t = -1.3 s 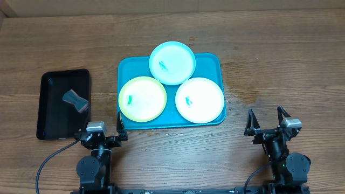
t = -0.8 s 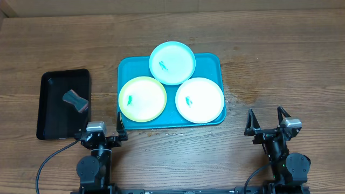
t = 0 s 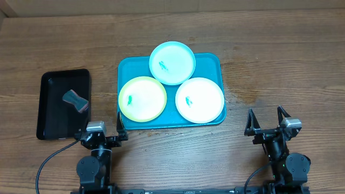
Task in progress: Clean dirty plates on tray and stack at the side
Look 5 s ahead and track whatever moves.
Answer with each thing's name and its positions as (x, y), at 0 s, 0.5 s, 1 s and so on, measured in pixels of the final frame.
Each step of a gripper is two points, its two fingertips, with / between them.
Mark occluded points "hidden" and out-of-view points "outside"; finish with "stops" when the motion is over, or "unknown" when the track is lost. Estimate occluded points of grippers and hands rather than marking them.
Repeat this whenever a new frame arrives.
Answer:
robot's left gripper: (90, 116)/(118, 114) (90, 116)/(118, 114) (90, 116)/(118, 114) (99, 107)/(121, 114) (87, 102)/(113, 107) (60, 74)/(91, 64) (35, 86)/(58, 66) (53, 100)/(72, 82) (66, 103)/(76, 94) (64, 110)/(82, 93) (79, 107)/(86, 100)

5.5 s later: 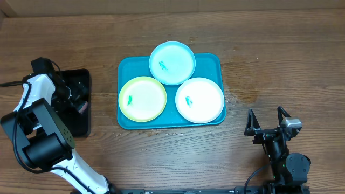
sponge: (77, 102) (77, 102) (77, 102) (80, 102) (73, 95) (61, 87) (64, 98) (45, 81) (71, 69) (110, 76) (144, 97)
robot's left gripper: (70, 109)/(86, 92) (68, 100)/(73, 96) (69, 112)/(86, 95) (85, 102)/(88, 97) (80, 98)/(80, 98) (51, 77)/(51, 76) (65, 97)/(65, 97) (48, 83)/(49, 83) (62, 79)/(62, 79) (131, 78)/(131, 78) (140, 97)/(154, 94)

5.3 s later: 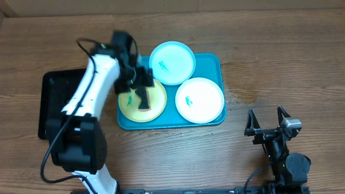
robot's left gripper: (129, 90)/(152, 84) (80, 76)/(108, 64) (80, 78)/(108, 66) (81, 78)/(108, 66) (81, 79)/(108, 67) (83, 79)/(110, 67) (86, 79)/(111, 69) (96, 77)/(112, 70) (126, 85)/(141, 81) (136, 97)/(149, 94) (135, 96)/(146, 93)
robot's right gripper: (250, 109)/(278, 107) (251, 109)/(279, 106) (264, 142)/(292, 115) (271, 83)/(308, 76) (204, 63)/(229, 64) (163, 73)/(178, 70) (158, 89)/(169, 87) (164, 93)/(170, 92) (165, 93)/(166, 93) stops

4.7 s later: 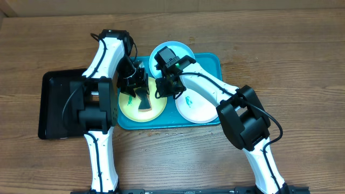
sponge: (143, 99) (143, 99) (143, 99) (143, 99) (143, 99) (143, 100) (142, 100) (128, 101) (137, 99) (138, 97) (122, 98)
robot's left gripper: (136, 96)/(149, 93) (131, 98)/(145, 94) (135, 99)/(151, 96) (126, 101)/(144, 96) (135, 97)/(147, 93) (142, 100)/(150, 97) (141, 99)/(143, 99) (122, 100)/(122, 100) (144, 90)/(144, 90) (137, 97)/(137, 97) (121, 96)/(121, 95)

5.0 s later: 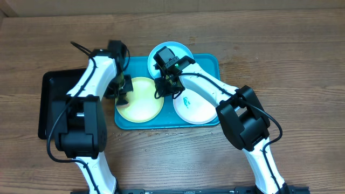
sponge: (122, 98) (140, 91) (123, 99) (139, 106) (123, 102) (96, 97) (76, 95) (69, 98) (64, 100) stops
yellow plate: (140, 100) (140, 100) (140, 100) (140, 100) (141, 96) (142, 90) (142, 84) (140, 78) (157, 70) (216, 58) (244, 61)
robot's left gripper: (121, 96)/(121, 95) (143, 86)/(143, 86) (117, 103)/(117, 103) (142, 100)/(142, 100) (120, 109)/(120, 109) (105, 80)/(105, 80) (61, 97)/(61, 97) stops
robot's right gripper: (163, 92)/(166, 91) (163, 92)/(166, 91) (163, 92)/(166, 91) (163, 92)/(166, 91) (163, 92)/(166, 92) (162, 86)/(163, 85) (167, 64)/(167, 64) (152, 64)/(152, 64) (167, 65)/(167, 65) (243, 55)/(243, 55) (268, 74)/(269, 74)

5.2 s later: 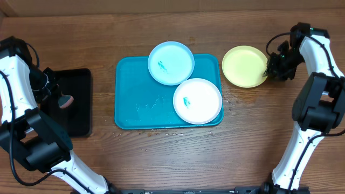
sponge: (64, 99) (65, 99) (71, 94) (74, 92) (76, 89) (80, 99) (77, 109) (79, 107) (98, 83) (115, 83) (133, 89)
light blue plate: (171, 64) (171, 64) (170, 64) (168, 65) (151, 79) (141, 89) stops
robot's left gripper: (61, 96)/(61, 96) (62, 96)/(62, 96) (73, 90)/(73, 90) (73, 89)/(73, 89) (72, 86)/(72, 86) (74, 99)/(75, 98) (72, 109)/(72, 108) (62, 100)/(62, 100) (93, 79)/(93, 78) (134, 79)/(134, 79) (139, 86)/(139, 86)
robot's right gripper: (265, 75)/(271, 78) (223, 29)/(242, 31) (179, 56)/(198, 49) (189, 56)/(190, 56) (172, 72)/(172, 72) (163, 82)/(163, 82) (163, 82)/(163, 82) (163, 82)/(163, 82) (162, 84)/(162, 84) (164, 87)/(164, 87) (163, 87)/(163, 87)

